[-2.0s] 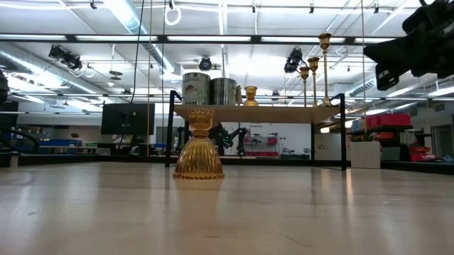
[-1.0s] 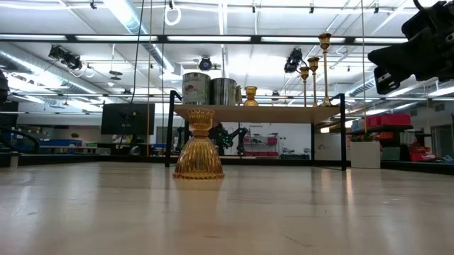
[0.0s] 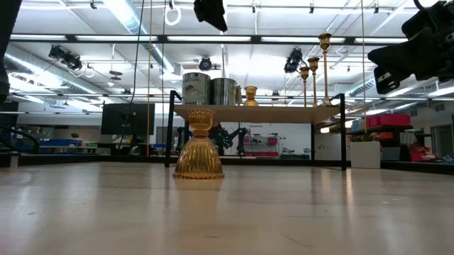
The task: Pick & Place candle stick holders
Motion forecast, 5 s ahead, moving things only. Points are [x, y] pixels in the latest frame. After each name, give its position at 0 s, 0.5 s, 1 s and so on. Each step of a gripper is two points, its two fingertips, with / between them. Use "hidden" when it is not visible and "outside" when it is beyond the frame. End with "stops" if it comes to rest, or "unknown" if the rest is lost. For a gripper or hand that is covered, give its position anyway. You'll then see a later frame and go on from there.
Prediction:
amber glass candlestick holder: [199, 145] [199, 145] [199, 145] [199, 145] [199, 145] [199, 145] [199, 145] [199, 145] [199, 145] [212, 130] [230, 100]
robot's left gripper: [224, 29]/[220, 13] [219, 37]/[211, 14] [200, 54]/[188, 30] [210, 78]/[195, 57] [207, 106]/[191, 91] [199, 126]/[182, 116] [203, 124]/[191, 115] [207, 120]/[199, 113] [207, 119]/[200, 114] [209, 115]/[204, 108] [234, 79]/[232, 66]

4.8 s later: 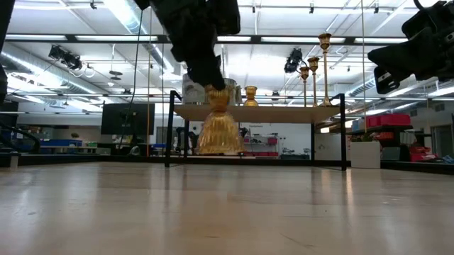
amber glass candlestick holder: [220, 120] [245, 70] [250, 47] [253, 49] [253, 57] [256, 77] [253, 84] [249, 87] stops
robot's left gripper: [223, 96]/[220, 87] [243, 52]/[245, 38] [246, 32]/[249, 18] [248, 34]/[252, 22] [246, 43]/[252, 35] [252, 64]/[258, 57] [250, 69]/[255, 64] [246, 72]/[251, 69] [248, 75]/[253, 72] stops

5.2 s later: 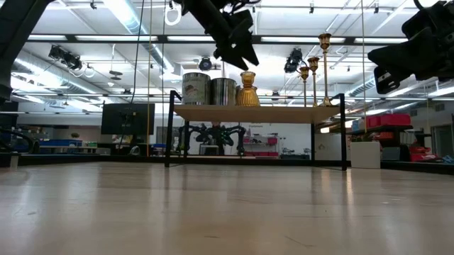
robot's left gripper: [248, 69]/[257, 64] [245, 50]/[252, 44] [237, 65]/[237, 63] [236, 78]/[237, 78] [241, 75]/[241, 75] [252, 78]/[252, 78] [251, 84]/[251, 84] [248, 86]/[248, 86] [256, 80]/[256, 80] [261, 83]/[261, 83] [256, 87]/[256, 87]

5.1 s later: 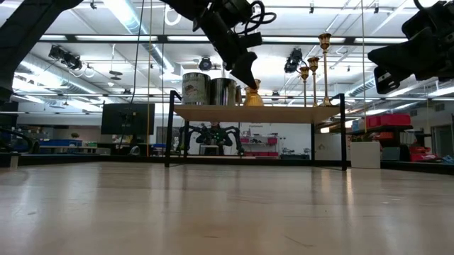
robot's left gripper: [255, 87]/[255, 87] [258, 84]/[258, 84] [254, 64]/[254, 64] [243, 51]/[243, 51] [199, 46]/[199, 46] [135, 26]/[134, 25] outside outside outside outside outside

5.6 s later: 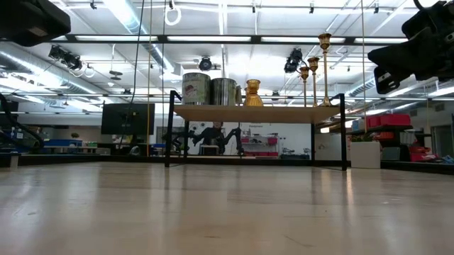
amber glass candlestick holder: hidden hidden hidden hidden [168, 31] [246, 30] [257, 41] [242, 61] [242, 70] [240, 78] [235, 83]
robot's left gripper: outside outside outside [21, 28]/outside [184, 7]/outside [242, 12]/outside [248, 31]/[254, 19] [235, 51]/[243, 44] [235, 62]/[242, 54] [234, 70]/[241, 63] [231, 78]/[238, 72]

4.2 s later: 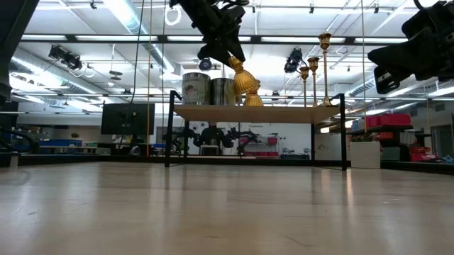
amber glass candlestick holder: [243, 76] [238, 80] [233, 85] [231, 87] stops
robot's left gripper: [237, 67]/[243, 60] [234, 72]/[240, 65] [230, 79]/[238, 73] [229, 80]/[236, 75] [231, 78]/[239, 73] [235, 75]/[246, 69] [228, 61]/[240, 55] [216, 66]/[222, 64] [217, 75]/[219, 74] [218, 77]/[218, 77] [225, 84]/[225, 84]

